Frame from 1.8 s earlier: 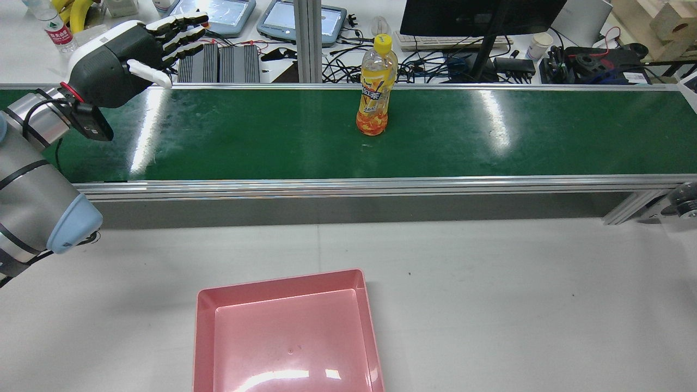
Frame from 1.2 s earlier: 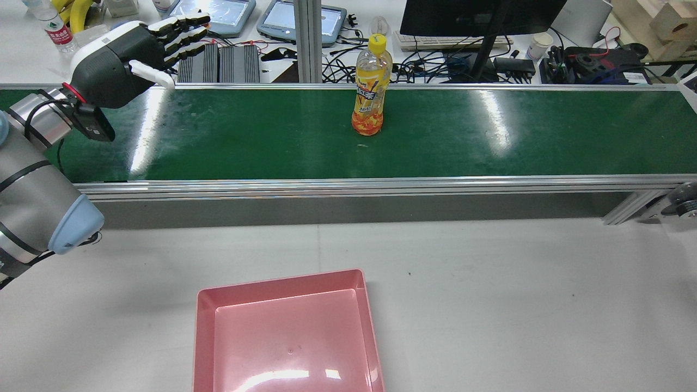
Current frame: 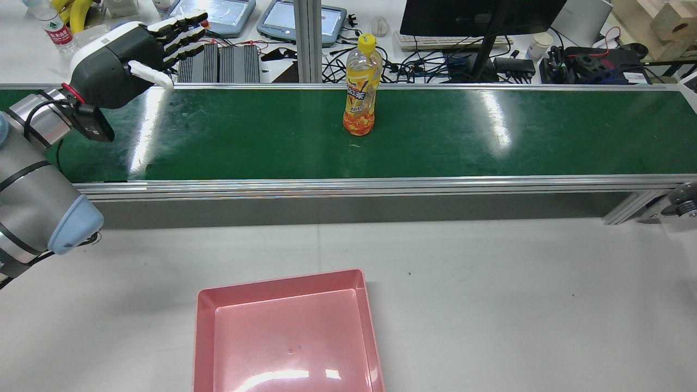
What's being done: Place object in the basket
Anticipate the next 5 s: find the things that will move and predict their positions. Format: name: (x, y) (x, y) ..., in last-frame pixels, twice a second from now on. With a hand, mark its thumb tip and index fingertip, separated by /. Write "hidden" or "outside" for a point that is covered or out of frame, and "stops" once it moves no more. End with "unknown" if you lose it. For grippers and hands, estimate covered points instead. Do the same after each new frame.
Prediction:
yellow-capped drink bottle: (363, 87) (358, 87) (354, 87) (350, 87) (346, 87) (342, 87) (338, 87) (334, 87) (330, 87) (326, 87) (322, 87)
robot hand: (172, 88)/(206, 13) (172, 88)/(206, 13) (172, 86)/(207, 13) (172, 86)/(207, 13) (172, 86)/(207, 13) (172, 86)/(207, 13) (172, 86)/(206, 13) (172, 86)/(207, 13) (173, 87)/(207, 13) (175, 84)/(209, 10) (186, 79)/(219, 5)

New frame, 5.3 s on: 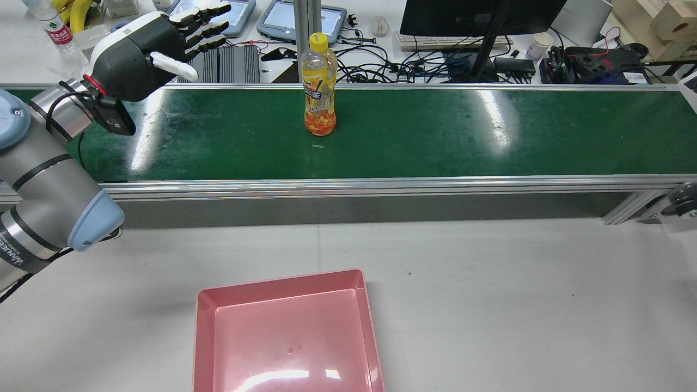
yellow-capped drink bottle: (319, 87) (315, 86) (311, 86) (306, 86) (302, 86) (298, 86) (295, 86) (286, 84) (264, 90) (239, 116) (229, 186)
robot hand: (196, 78)/(229, 4) (216, 105)/(246, 21) (236, 105)/(263, 24) (256, 104)/(281, 26) (276, 104)/(299, 28) (287, 109)/(310, 39) (305, 102)/(321, 47) (308, 87)/(316, 55) (288, 89)/(295, 66) (263, 119)/(273, 91) (254, 199)/(271, 164)

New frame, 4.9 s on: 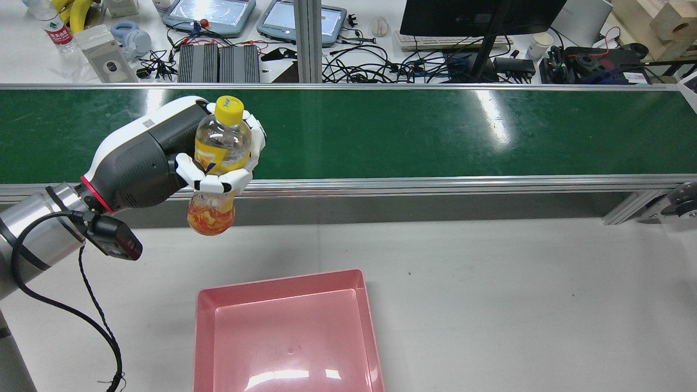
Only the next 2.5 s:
yellow-capped drink bottle: (220, 168) (250, 224) (259, 255) (288, 274) (314, 315) (325, 352)
robot hand: (244, 180)/(261, 146) (276, 239)/(293, 203) (288, 285)/(323, 198) (266, 296)/(324, 182) (254, 302)/(320, 179) (255, 310)/(321, 181)

